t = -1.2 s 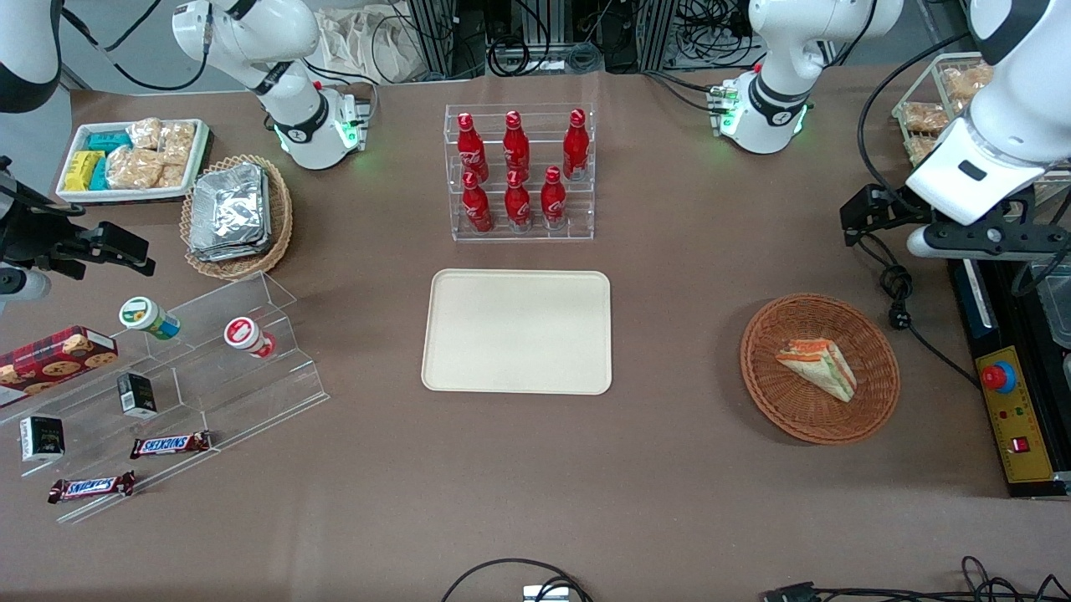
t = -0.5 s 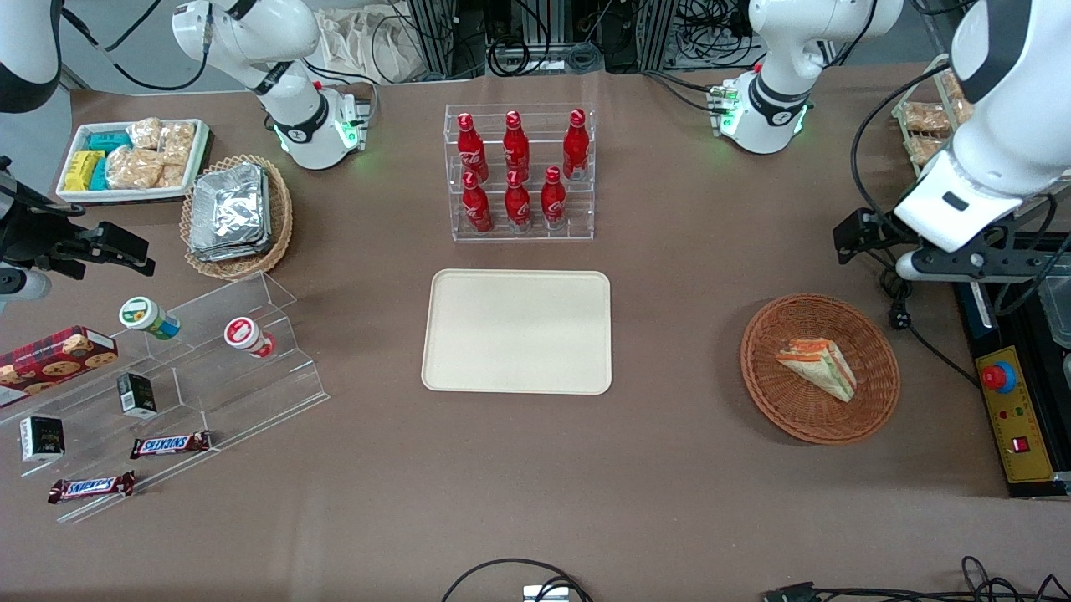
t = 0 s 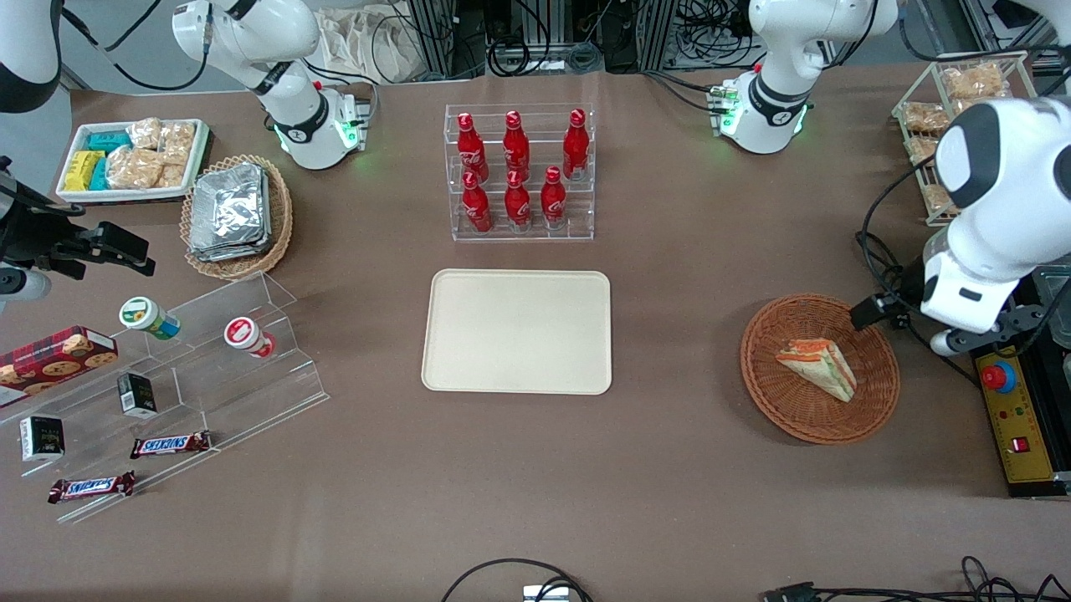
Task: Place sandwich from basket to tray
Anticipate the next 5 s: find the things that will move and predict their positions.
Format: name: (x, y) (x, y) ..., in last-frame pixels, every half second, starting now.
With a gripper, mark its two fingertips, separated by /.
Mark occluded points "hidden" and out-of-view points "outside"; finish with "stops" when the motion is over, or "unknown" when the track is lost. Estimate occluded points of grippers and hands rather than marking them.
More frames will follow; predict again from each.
wrapped triangular sandwich: (818, 366) (818, 366) (818, 366) (819, 366) (823, 364) (849, 357) (825, 335) (710, 325) (612, 348) (585, 349) (578, 347)
gripper: (856, 325)/(908, 306) (830, 359)/(868, 330) (817, 364)/(853, 336) (809, 370)/(843, 343) (820, 363)/(831, 356) (856, 347)/(866, 344) (848, 312)/(859, 313) (699, 269)/(709, 272) (605, 330)/(613, 331) (576, 335)/(584, 336) (573, 332)/(580, 334)

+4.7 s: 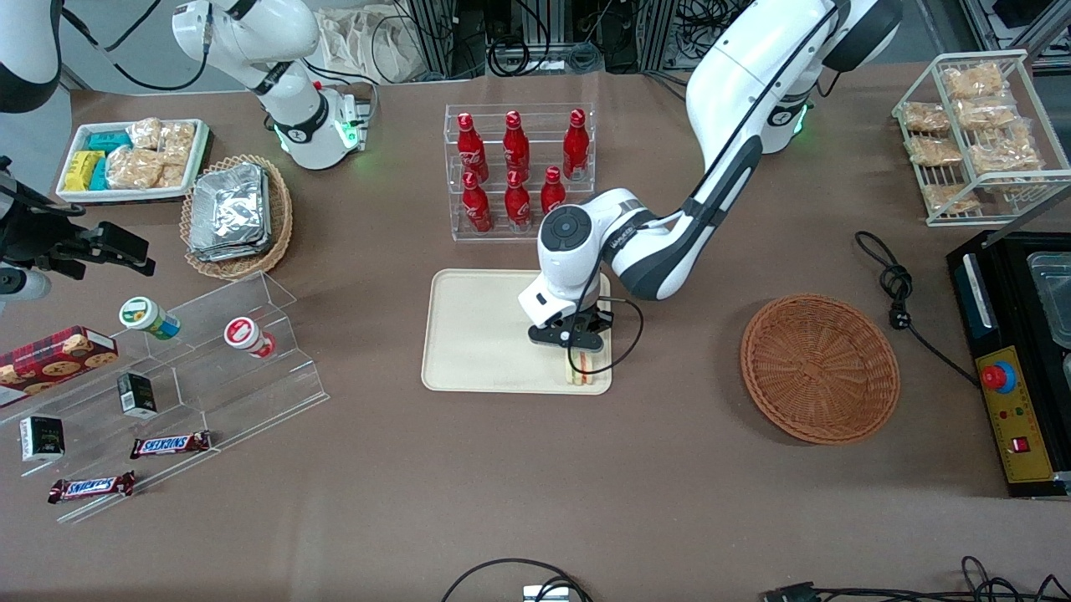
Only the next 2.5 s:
gripper: (575, 334)/(582, 335) (573, 333)/(582, 334) (554, 332)/(590, 338) (553, 328)/(604, 335) (695, 324)/(757, 331) (820, 281)/(889, 286)

